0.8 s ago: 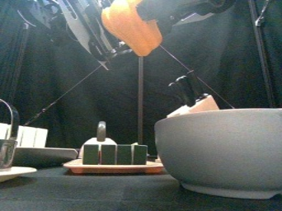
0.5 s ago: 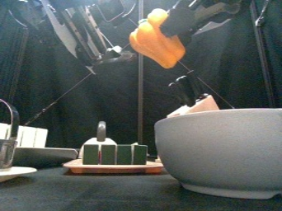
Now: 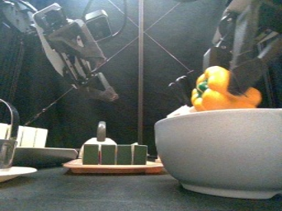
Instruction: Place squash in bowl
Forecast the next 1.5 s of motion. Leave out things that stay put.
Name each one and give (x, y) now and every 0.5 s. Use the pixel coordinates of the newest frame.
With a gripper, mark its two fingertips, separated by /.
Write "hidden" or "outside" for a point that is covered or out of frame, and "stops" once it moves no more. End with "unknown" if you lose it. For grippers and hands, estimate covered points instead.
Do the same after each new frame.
yellow bell pepper: (224, 94) (218, 119) (218, 134) hidden
left gripper: (106, 61)/(117, 98) (93, 57)/(100, 92) (95, 59)/(101, 92) (94, 59)/(100, 93)
right gripper: (232, 93)/(216, 91) (225, 118)/(211, 114) (219, 134)/(206, 128) (216, 137)/(204, 131)

